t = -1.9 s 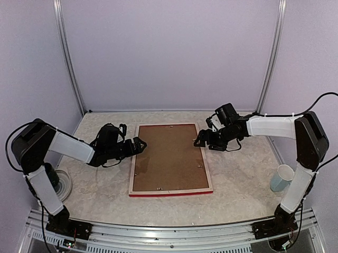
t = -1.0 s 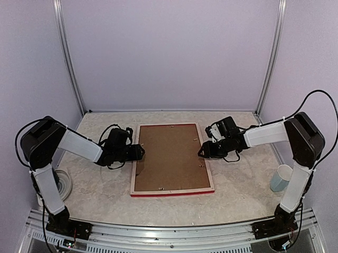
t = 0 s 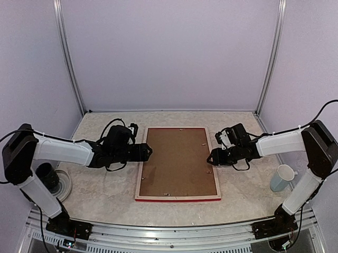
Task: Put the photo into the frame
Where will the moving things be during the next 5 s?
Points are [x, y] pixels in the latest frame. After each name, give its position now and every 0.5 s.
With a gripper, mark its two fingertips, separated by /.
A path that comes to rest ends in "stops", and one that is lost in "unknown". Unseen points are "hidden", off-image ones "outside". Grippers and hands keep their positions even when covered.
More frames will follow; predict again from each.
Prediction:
robot's left gripper: [137, 152]/[152, 151] [132, 174]/[148, 176] [127, 170]/[143, 173] [124, 172]/[140, 176] [127, 170]/[142, 174] [126, 170]/[141, 175] [126, 170]/[141, 176] [127, 169]/[142, 176] [126, 169]/[140, 177] [123, 162]/[139, 169] [123, 172]/[139, 177]

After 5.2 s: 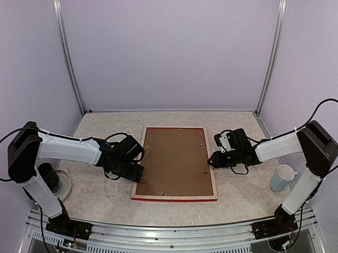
robot's left gripper: [126, 172]/[141, 176] [128, 173]/[142, 177] [129, 174]/[141, 178] [134, 175]/[139, 177] [134, 175]/[139, 177] [134, 175]/[139, 177] [131, 171]/[140, 173] [129, 174]/[140, 177] [126, 163]/[143, 165] [122, 155]/[140, 153] [130, 158]/[144, 157]

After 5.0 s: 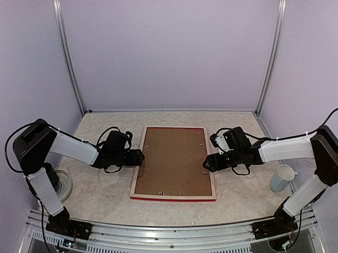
robot's right gripper: [203, 165]/[216, 162] [205, 170]/[216, 166] [204, 171]/[214, 167] [202, 172]/[212, 168] [203, 172]/[212, 168] [203, 173]/[212, 169] [202, 173]/[212, 169] [200, 171]/[212, 168] [204, 173]/[215, 170] stops

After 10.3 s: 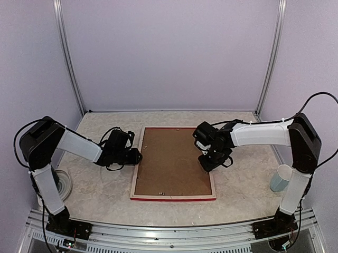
red-edged wooden picture frame: [173, 163] [173, 163] [173, 163] [173, 163] [175, 165] [174, 169] [173, 173] stops
robot's left gripper: [137, 158]/[142, 157] [133, 160]/[141, 160] [130, 159]/[143, 158] [130, 158]/[143, 157] [128, 158]/[141, 156] [125, 159]/[141, 156] [129, 158]/[143, 157] [134, 157]/[144, 158] stops
robot's right gripper: [204, 169]/[212, 165] [211, 160]/[221, 157] [207, 161]/[217, 158] [206, 162]/[215, 161] [208, 162]/[211, 161] [210, 167]/[213, 167] [207, 170]/[215, 169] stops

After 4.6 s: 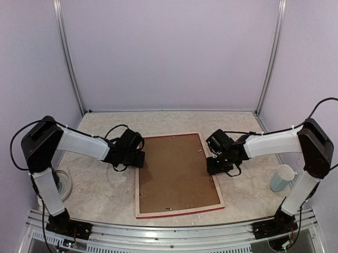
robot's left gripper: [133, 159]/[144, 160] [136, 158]/[141, 159] [137, 157]/[141, 158] [135, 147]/[144, 148] [128, 148]/[143, 149] [128, 158]/[142, 159] [130, 158]/[141, 159] [140, 151]/[145, 151] [156, 141]/[158, 141] [148, 142]/[156, 144] [148, 145]/[157, 146]
robot's right gripper: [208, 170]/[216, 169] [207, 170]/[215, 169] [206, 170]/[214, 169] [205, 168]/[213, 167] [206, 163]/[217, 161] [205, 149]/[215, 149] [199, 141]/[207, 141] [207, 144]/[216, 143] [220, 147]/[230, 147] [225, 145]/[237, 146] [218, 136]/[229, 136]

